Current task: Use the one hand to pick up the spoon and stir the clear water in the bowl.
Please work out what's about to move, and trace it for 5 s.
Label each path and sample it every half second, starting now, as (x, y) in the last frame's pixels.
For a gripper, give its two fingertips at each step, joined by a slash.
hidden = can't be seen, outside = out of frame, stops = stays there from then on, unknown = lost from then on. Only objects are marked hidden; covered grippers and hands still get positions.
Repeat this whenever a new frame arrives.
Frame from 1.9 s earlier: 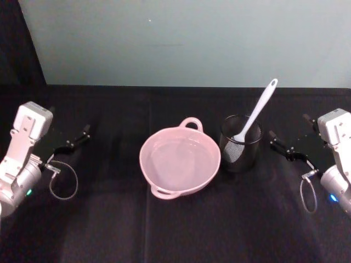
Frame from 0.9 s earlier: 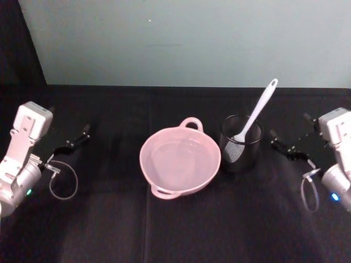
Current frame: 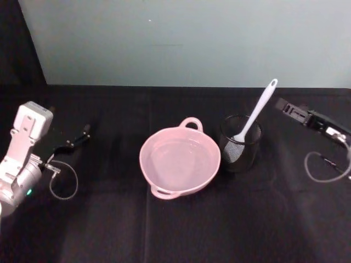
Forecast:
white silicone spatula spoon: (251, 123) (251, 123) (251, 123) (251, 123) (250, 123) (261, 105) (268, 76) (216, 68) (188, 113) (188, 126) (187, 133)
robot's right gripper: (277, 104)/(297, 109) (255, 98)/(276, 102) (250, 95)/(271, 98) (253, 95)/(269, 97) (259, 96)/(265, 97) (266, 88)/(269, 88) (276, 48)/(280, 46) (220, 41)/(223, 38) (188, 94)/(191, 90) (189, 109)/(192, 106) (188, 111)/(191, 108)

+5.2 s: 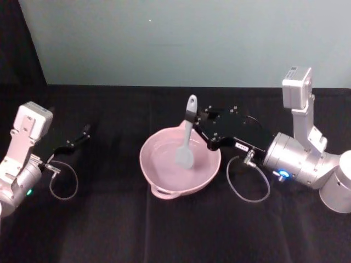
white silicone spatula spoon: (187, 135) (167, 150) (181, 126) (183, 123) (171, 131) (192, 118) (186, 138) (177, 133) (184, 132) (187, 141) (174, 128)
robot's right gripper: (187, 116)/(190, 112) (167, 130)/(170, 127) (177, 100)/(180, 97) (190, 116)/(193, 112) (167, 120)/(170, 117) (192, 93)/(195, 90) (188, 119)/(192, 116) (167, 116)/(171, 113) (199, 99)/(203, 97) (182, 128)/(186, 125) (169, 105)/(173, 102)

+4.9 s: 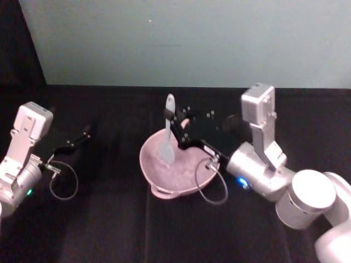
white silicone spatula spoon: (168, 131) (196, 113) (187, 140) (188, 134) (197, 121) (182, 143) (168, 139) (176, 142) (188, 149) (186, 150) (185, 151)
robot's right gripper: (166, 111)/(170, 108) (195, 93)/(199, 90) (186, 122)/(189, 119) (163, 110)/(167, 107) (190, 95)/(194, 92) (185, 126)/(188, 123) (161, 120)/(165, 117) (195, 99)/(199, 96) (185, 131)/(189, 128) (170, 115)/(173, 113) (195, 108)/(199, 106)

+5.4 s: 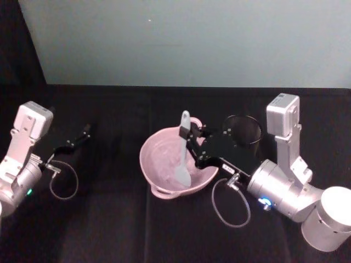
white silicone spatula spoon: (183, 151) (190, 141) (197, 131) (184, 143) (173, 137) (189, 125) (192, 138) (162, 148) (183, 123) (190, 139) (186, 128)
robot's right gripper: (181, 131)/(184, 128) (162, 116)/(166, 113) (193, 97)/(197, 95) (188, 129)/(191, 126) (162, 119)/(165, 116) (190, 98)/(194, 95) (190, 125)/(193, 122) (160, 128)/(164, 125) (182, 103)/(186, 100) (190, 119)/(193, 116) (169, 113)/(172, 110)

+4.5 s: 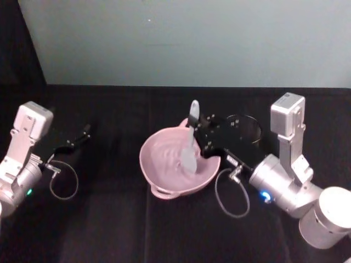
white silicone spatula spoon: (190, 139) (186, 128) (188, 116) (216, 101) (250, 87) (259, 99) (253, 120) (251, 124) stops
robot's right gripper: (190, 119)/(193, 116) (169, 113)/(172, 110) (187, 98)/(191, 95) (214, 87)/(218, 85) (261, 58)/(265, 57) (272, 74)/(275, 74) (265, 93)/(268, 94) (263, 98)/(266, 98) (259, 97)/(268, 98) (254, 97)/(274, 98) (271, 106)/(303, 94)

